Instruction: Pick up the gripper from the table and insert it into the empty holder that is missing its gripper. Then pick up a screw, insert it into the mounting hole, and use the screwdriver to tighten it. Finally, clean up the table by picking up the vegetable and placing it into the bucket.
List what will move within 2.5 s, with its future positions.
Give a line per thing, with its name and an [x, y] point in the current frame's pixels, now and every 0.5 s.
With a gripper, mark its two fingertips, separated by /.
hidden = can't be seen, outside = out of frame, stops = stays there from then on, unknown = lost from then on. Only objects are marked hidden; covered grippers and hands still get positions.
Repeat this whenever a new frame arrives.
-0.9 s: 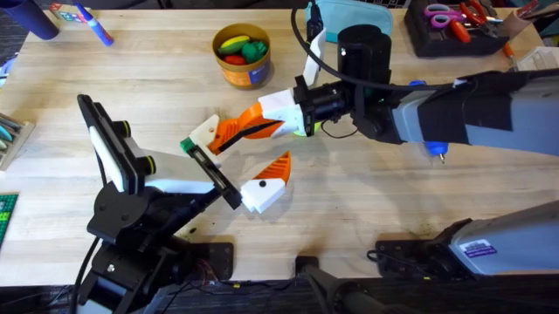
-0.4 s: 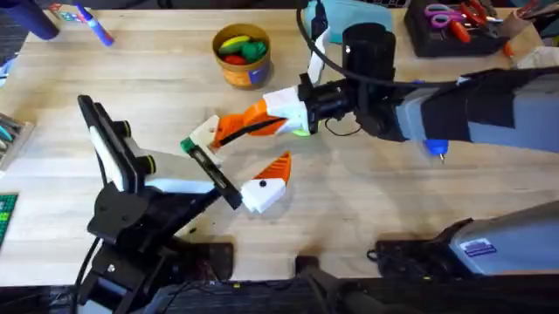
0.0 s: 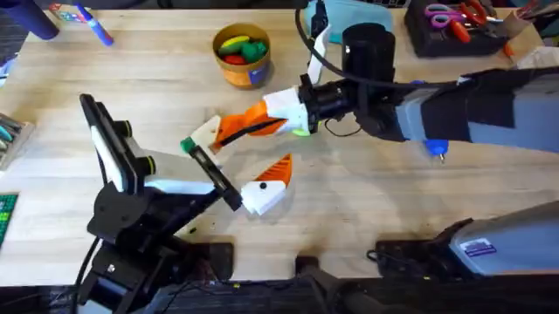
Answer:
left gripper: [250, 114]/[291, 153] [260, 121]/[296, 166] [259, 121]/[295, 166] [257, 120]/[293, 162] [260, 122]/[295, 166] [263, 123]/[297, 169]

